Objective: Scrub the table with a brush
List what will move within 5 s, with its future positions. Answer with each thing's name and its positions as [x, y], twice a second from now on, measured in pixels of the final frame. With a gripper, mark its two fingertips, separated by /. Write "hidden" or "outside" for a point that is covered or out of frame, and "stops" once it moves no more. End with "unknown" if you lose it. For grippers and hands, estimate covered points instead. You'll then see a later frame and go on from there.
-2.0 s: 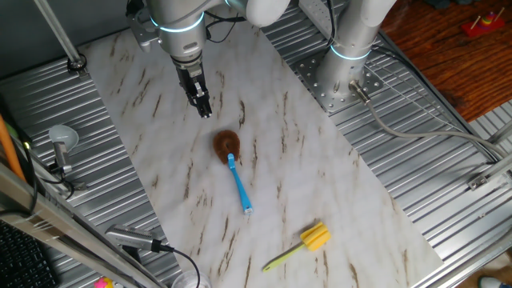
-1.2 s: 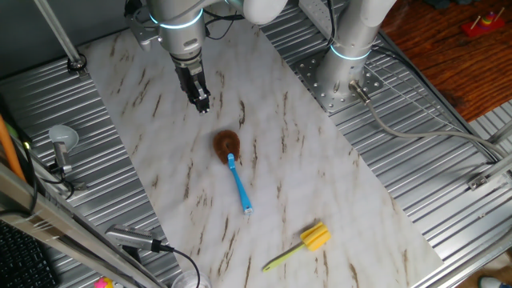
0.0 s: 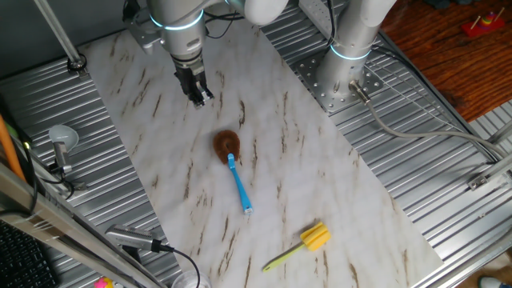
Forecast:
gripper: [198, 106]/[198, 106] [198, 106]/[198, 106] [198, 107]/[198, 107] [199, 110]/[199, 110] [199, 110]/[199, 110] [199, 110]/[199, 110] [209, 128]/[209, 128] [227, 144]/[220, 144] [227, 143]/[220, 145] [242, 167]/[229, 172] [246, 172]/[234, 176]

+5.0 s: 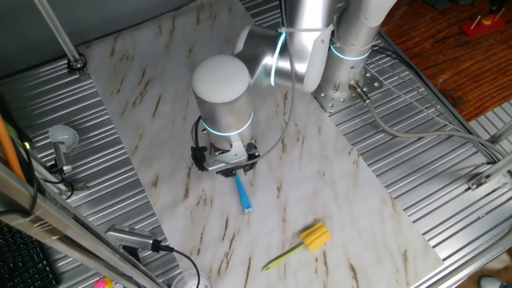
gripper: [246, 172]/[234, 176] [245, 180]/[238, 182] [242, 185]/[235, 188] [245, 183]/[233, 188] [245, 185]/[232, 190] [247, 185]/[234, 190] [248, 186]/[236, 191] stops

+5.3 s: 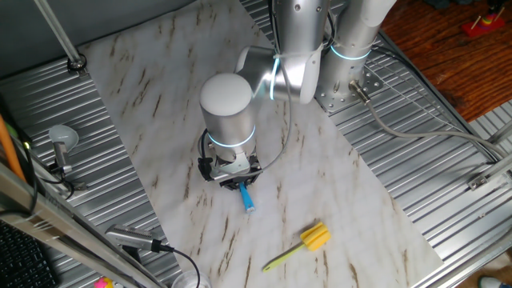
blue-handled brush with brown bristles: [234, 166] [230, 156] [226, 143] [229, 151] [229, 152] [228, 152] [226, 152] [224, 151] [234, 144] [227, 146] [221, 152]
gripper: [247, 187]/[239, 190] [240, 176]/[235, 178] [237, 164]/[233, 166] [241, 172]/[236, 174] [241, 172]/[237, 173] [239, 172]/[235, 174] [234, 174]/[230, 176] [237, 172]/[233, 174] [248, 162]/[244, 164] [236, 169]/[232, 171] [231, 175]/[226, 177]

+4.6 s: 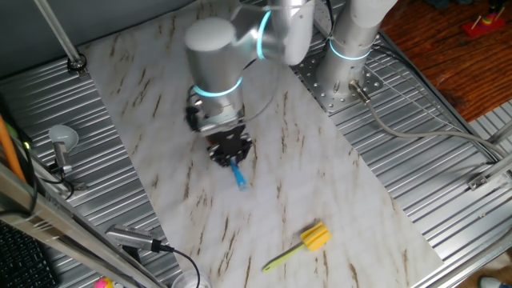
blue-handled brush with brown bristles: [225, 147] [219, 153] [227, 147] [234, 140] [228, 145] [224, 151] [231, 148] [229, 152] [227, 158] stops
gripper: [236, 169]/[232, 171] [231, 175]/[226, 177] [238, 168]/[233, 170] [248, 159]/[244, 161] [239, 166]/[235, 168] [236, 173]/[231, 175] [242, 170]/[237, 172] [241, 170]/[237, 172] [240, 181]/[236, 183] [245, 177]/[240, 179] [249, 174]/[238, 179]

